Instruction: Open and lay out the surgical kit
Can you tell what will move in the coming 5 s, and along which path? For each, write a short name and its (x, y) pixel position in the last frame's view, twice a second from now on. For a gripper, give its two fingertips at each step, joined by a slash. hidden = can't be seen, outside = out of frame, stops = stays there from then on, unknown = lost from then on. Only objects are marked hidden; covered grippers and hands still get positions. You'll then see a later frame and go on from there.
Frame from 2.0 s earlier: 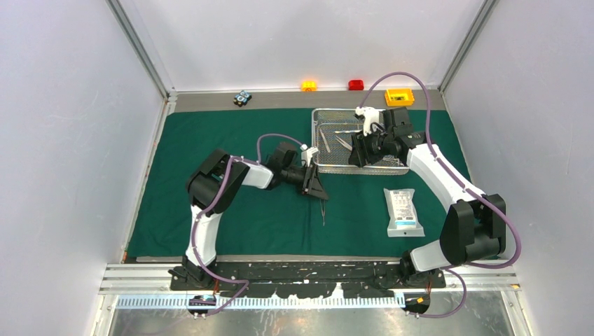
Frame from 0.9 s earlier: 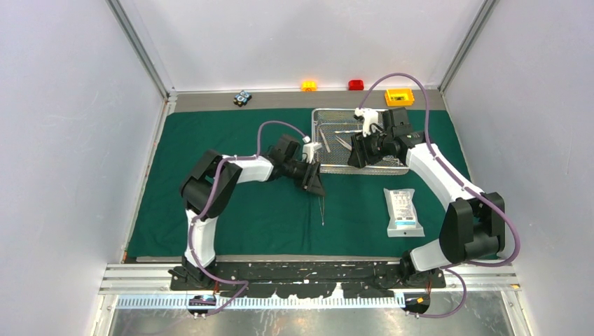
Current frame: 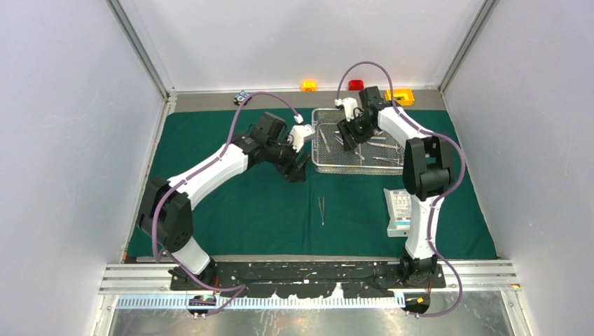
long steel tweezers: (350, 148) (350, 148) (354, 146) (343, 143) (328, 142) (320, 144) (318, 145) (317, 146) (308, 166) (296, 193) (295, 206)
robot's left gripper: (296, 167)/(305, 178) (295, 166)/(304, 177) (283, 145)/(295, 154) (292, 135)/(304, 137) (306, 124)/(316, 125) (311, 124)/(318, 125) (315, 123)/(318, 123) (315, 125)/(316, 125) (306, 146)/(306, 146) (295, 186)/(295, 186) (295, 192)/(295, 192)
robot's right gripper: (345, 150)/(355, 143) (346, 150)/(351, 147) (348, 148)/(349, 146) (341, 118)/(343, 117) (323, 137)/(324, 137) (319, 135)/(319, 135) (318, 138)/(318, 139) (318, 140)/(318, 141) (327, 151)/(329, 151) (337, 160)/(340, 159) (343, 160)/(347, 158)

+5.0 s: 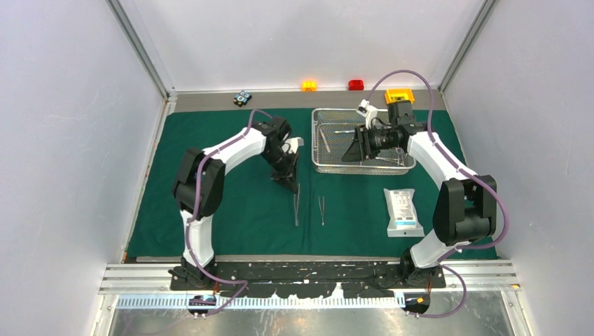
robot's left gripper: (296, 192)/(296, 192) (297, 194)/(297, 194) (292, 192)/(292, 192) (289, 195)/(289, 195) (290, 197)/(290, 197) (289, 195)/(292, 195) (283, 176)/(293, 176) (268, 149)/(279, 151) (264, 147)/(274, 148) stops
robot's right gripper: (344, 160)/(348, 158) (347, 159)/(350, 157) (348, 158)/(352, 157) (348, 159)/(352, 158) (348, 159)/(352, 158) (348, 160)/(352, 159) (353, 140)/(364, 136) (328, 137)/(338, 133) (321, 137)/(330, 132) (321, 137)/(327, 134) (326, 135)/(327, 134)

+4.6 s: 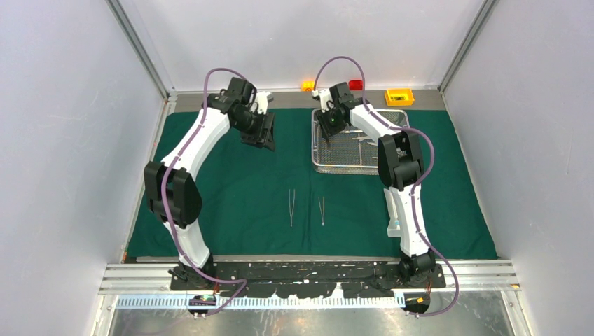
slim steel tweezers: (325, 139) (332, 133) (340, 122) (319, 138) (317, 136) (316, 137) (316, 137) (316, 137) (304, 156) (303, 200) (302, 205)
robot's left gripper: (262, 147)/(273, 148) (260, 140)/(273, 142) (280, 123)/(292, 124) (300, 118)/(309, 119) (306, 118)/(312, 119) (309, 119)/(312, 120) (309, 117)/(310, 117) (309, 117)/(309, 117) (304, 136)/(304, 136) (303, 187)/(303, 187) (303, 189)/(303, 189)
robot's right gripper: (322, 137)/(327, 134) (328, 134)/(329, 133) (334, 115)/(335, 115) (317, 132)/(317, 132) (314, 128)/(315, 129) (314, 131)/(314, 131) (314, 133)/(314, 133) (314, 133)/(314, 133) (328, 135)/(331, 136) (340, 143)/(345, 142) (345, 145)/(350, 143)

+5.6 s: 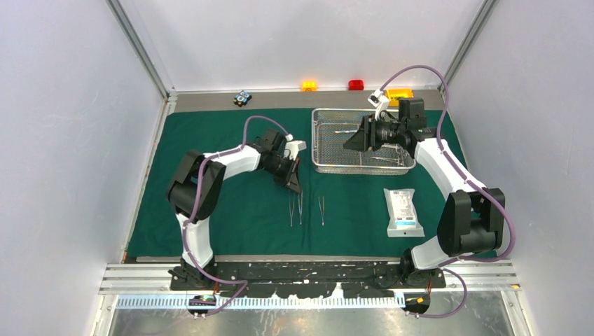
slim steel tweezers: (300, 207) (301, 207) (301, 207) (301, 207) (306, 207) (311, 191) (315, 174) (318, 172) (319, 171) (321, 169) (322, 163)
robot's left gripper: (301, 192)/(301, 192) (301, 192)/(301, 192) (301, 193)/(302, 193) (302, 192)/(302, 192) (307, 192)/(307, 192) (312, 175)/(312, 175) (314, 164)/(314, 164) (317, 161)/(317, 161) (317, 158)/(317, 158) (314, 152)/(315, 153) (307, 144)/(313, 146)
robot's right gripper: (346, 146)/(351, 144) (346, 146)/(351, 144) (346, 146)/(351, 144) (346, 146)/(351, 144) (346, 148)/(351, 146) (333, 165)/(337, 161) (325, 178)/(328, 172) (317, 183)/(321, 172) (319, 180)/(320, 177) (321, 175)/(321, 175) (321, 169)/(322, 169)

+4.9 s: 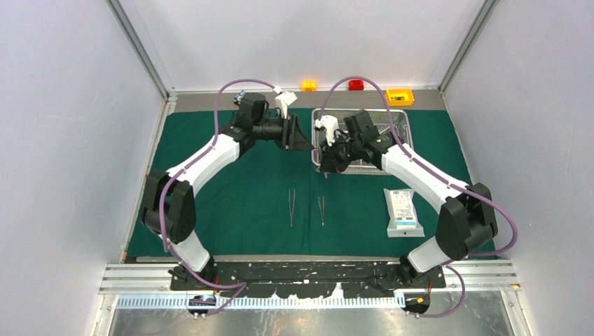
slim steel tweezers: (322, 163) (322, 163) (322, 163) (322, 163) (322, 159) (325, 156) (324, 149) (326, 150) (325, 151) (323, 152) (315, 169)
robot's left gripper: (308, 144)/(313, 147) (310, 147)/(317, 149) (316, 150)/(321, 151) (323, 150)/(323, 150) (320, 144)/(320, 144) (321, 139)/(321, 139) (311, 131)/(316, 132) (313, 139)/(319, 139) (315, 134)/(319, 134) (317, 136)/(317, 136) (314, 152)/(314, 152)
robot's right gripper: (321, 170)/(322, 169) (320, 169)/(321, 168) (320, 170)/(321, 169) (321, 170)/(322, 169) (325, 169)/(333, 159) (324, 172)/(324, 171) (325, 161)/(325, 161) (326, 162)/(326, 162) (324, 164)/(324, 164) (323, 166)/(324, 166) (322, 172)/(331, 164)

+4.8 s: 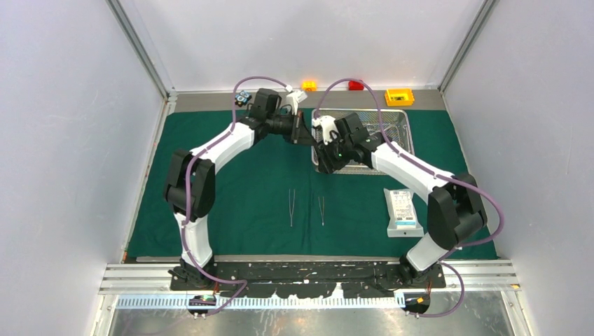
slim steel tweezers: (321, 156) (305, 193) (304, 207) stops
robot's left gripper: (315, 143)/(315, 143) (307, 183)/(307, 183) (308, 196)/(308, 196) (308, 196)/(308, 196) (307, 196)/(308, 197) (306, 195)/(307, 196) (306, 194)/(307, 196) (307, 195)/(308, 198) stops
robot's right gripper: (319, 170)/(328, 164) (330, 168)/(339, 160) (331, 171)/(340, 163) stops

